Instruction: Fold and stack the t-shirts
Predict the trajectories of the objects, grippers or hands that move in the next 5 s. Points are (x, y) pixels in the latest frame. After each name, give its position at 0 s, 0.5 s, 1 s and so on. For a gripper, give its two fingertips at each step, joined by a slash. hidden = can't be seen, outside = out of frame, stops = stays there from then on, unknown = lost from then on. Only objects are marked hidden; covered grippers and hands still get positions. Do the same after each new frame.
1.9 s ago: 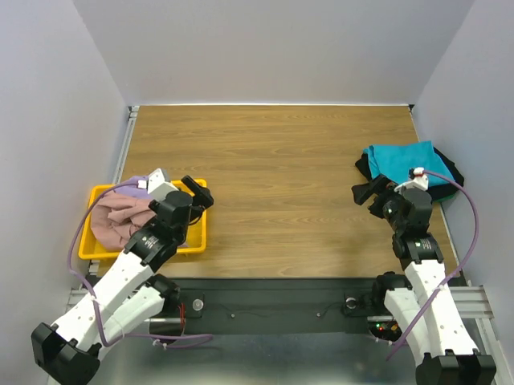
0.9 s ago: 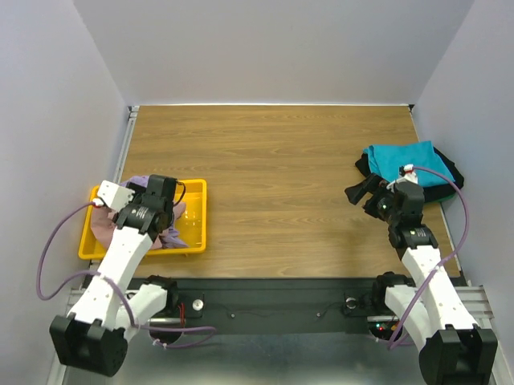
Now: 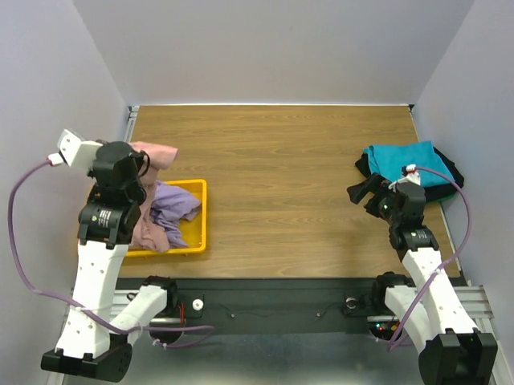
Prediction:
pink printed t-shirt: (140, 201) (183, 164) (293, 135) (290, 181) (286, 187) (285, 187) (285, 187) (285, 187) (285, 187) (296, 191) (318, 195)
robot's left gripper: (128, 146)/(128, 146) (187, 77)/(187, 77) (299, 54)/(299, 54) (222, 122)/(245, 112) (209, 170)/(233, 158) (208, 181)/(232, 169) (206, 180)/(229, 168) (205, 181)/(228, 169) (202, 181)/(226, 169) (204, 181)/(228, 170) (216, 193)/(239, 184)
robot's right gripper: (347, 188)/(367, 199) (349, 188)/(370, 200) (357, 189)/(378, 202) (360, 192)/(381, 205) (337, 198)/(359, 206) (297, 194)/(319, 196) (301, 197)/(321, 200) (301, 191)/(316, 194) (308, 190)/(308, 190) (351, 164)/(351, 164) (383, 173)/(383, 173)

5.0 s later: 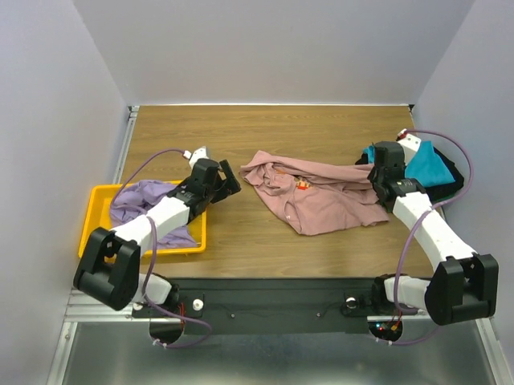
pink printed t-shirt: (318, 195) (318, 195) (317, 194) (312, 191) (311, 170) (309, 184) (297, 195) (290, 203) stops
robot's left gripper: (216, 193)/(239, 184) (234, 173)/(254, 167) (243, 164)/(251, 162) (233, 151)/(233, 151) (192, 123)/(192, 123) (116, 111)/(116, 111) (199, 76)/(199, 76) (215, 114)/(238, 113) (210, 114)/(234, 111) (208, 145)/(231, 141) (209, 131)/(230, 125)
robot's right gripper: (383, 173)/(383, 173) (379, 174)/(379, 174) (378, 174)/(378, 174) (380, 169)/(380, 169) (421, 121)/(421, 121) (483, 120)/(483, 120) (384, 119)/(384, 120) (342, 137)/(365, 144) (332, 139)/(355, 147) (323, 164)/(345, 172) (324, 163)/(346, 171)

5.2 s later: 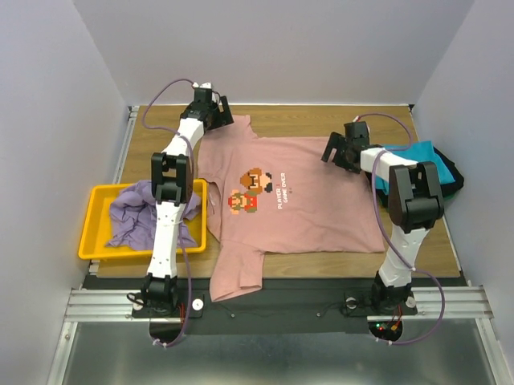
pink printed t-shirt: (288, 198) (288, 195) (288, 195) (289, 195) (290, 191) (292, 184) stops
robot's left gripper: (212, 126)/(232, 120) (208, 121)/(227, 112) (216, 93)/(240, 88) (222, 129)/(244, 125) (218, 134)/(239, 130) (217, 123)/(237, 118) (212, 114)/(232, 108) (214, 149)/(240, 144) (218, 201)/(241, 193) (228, 212)/(252, 205) (217, 212)/(241, 203)
robot's right gripper: (326, 160)/(347, 168) (323, 156)/(345, 162) (325, 138)/(348, 144) (324, 135)/(346, 141) (330, 125)/(351, 132) (328, 120)/(348, 126) (328, 124)/(349, 128) (278, 179)/(301, 174) (238, 267)/(256, 252) (251, 266)/(272, 255) (263, 266)/(285, 259)

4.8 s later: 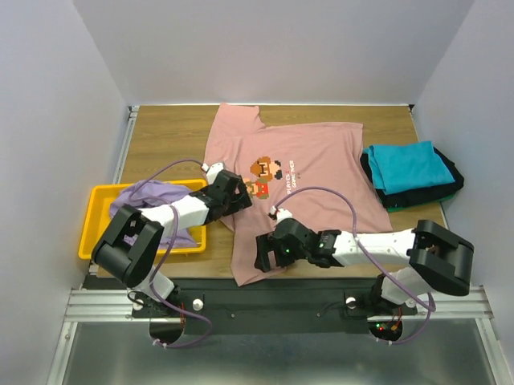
robot's left gripper: (224, 210)/(247, 202) (213, 213)/(237, 205) (224, 205)/(250, 200) (232, 237)/(258, 232) (230, 237)/(255, 230) (215, 240)/(241, 233) (223, 226)/(250, 222) (214, 161)/(239, 153) (205, 148)/(227, 143) (208, 135)/(229, 130) (209, 132)/(230, 127)
robot's right gripper: (257, 266)/(279, 257) (270, 270)/(292, 262) (266, 241)/(290, 235) (292, 211)/(317, 213) (304, 213)/(329, 218) (311, 212)/(336, 218) (311, 205)/(335, 210) (316, 165)/(341, 171) (327, 145)/(350, 150) (329, 131)/(352, 135) (337, 131)/(359, 136)

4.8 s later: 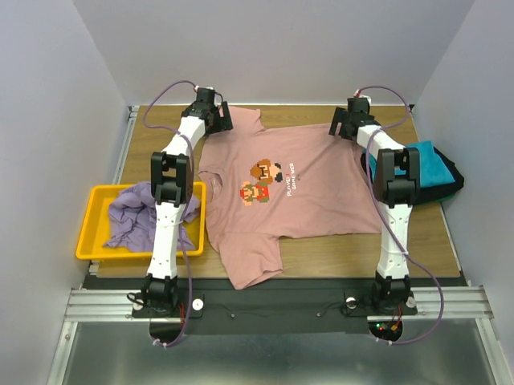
pink printed t-shirt: (289, 188) (289, 188) (289, 188) (289, 184) (288, 178) stops
robot's left gripper: (209, 133)/(230, 128) (204, 118)/(227, 113) (219, 138)/(241, 134) (216, 135)/(237, 131) (217, 126)/(238, 121) (222, 109)/(246, 105) (235, 208)/(261, 202) (233, 272)/(259, 265) (227, 269)/(249, 260) (241, 258)/(241, 258) (238, 261)/(238, 261)
robot's right gripper: (336, 131)/(358, 136) (337, 132)/(359, 137) (338, 133)/(360, 139) (338, 129)/(359, 134) (340, 123)/(361, 129) (345, 110)/(368, 115) (351, 176)/(374, 187) (367, 188)/(386, 206) (370, 189)/(389, 209) (376, 197)/(394, 218) (372, 223)/(388, 246)

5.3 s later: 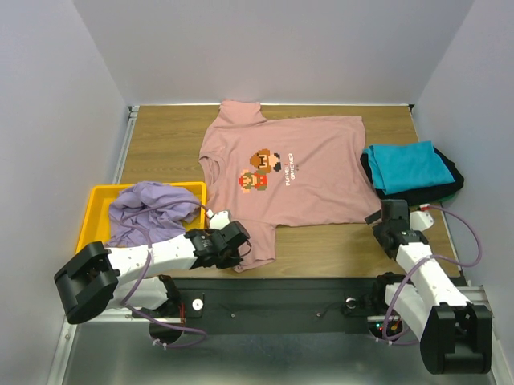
pink printed t-shirt: (288, 176) (287, 177) (287, 179) (288, 181) (288, 176) (288, 167) (288, 161) (287, 158) stops
robot's left gripper: (238, 261)/(238, 261) (236, 260)/(236, 260) (235, 262)/(235, 262) (241, 262)/(241, 262) (248, 221)/(248, 221) (236, 180)/(236, 180) (232, 150)/(232, 150) (231, 141)/(231, 141) (223, 137)/(242, 134) (220, 144)/(241, 139) (218, 176)/(240, 170)
robot's right gripper: (372, 222)/(387, 244) (376, 217)/(381, 224) (378, 220)/(378, 220) (380, 224)/(380, 224) (372, 208)/(372, 208) (372, 182)/(372, 182) (371, 169)/(371, 169) (369, 162)/(369, 162) (364, 158)/(367, 160) (344, 146)/(366, 157) (322, 181)/(344, 189)

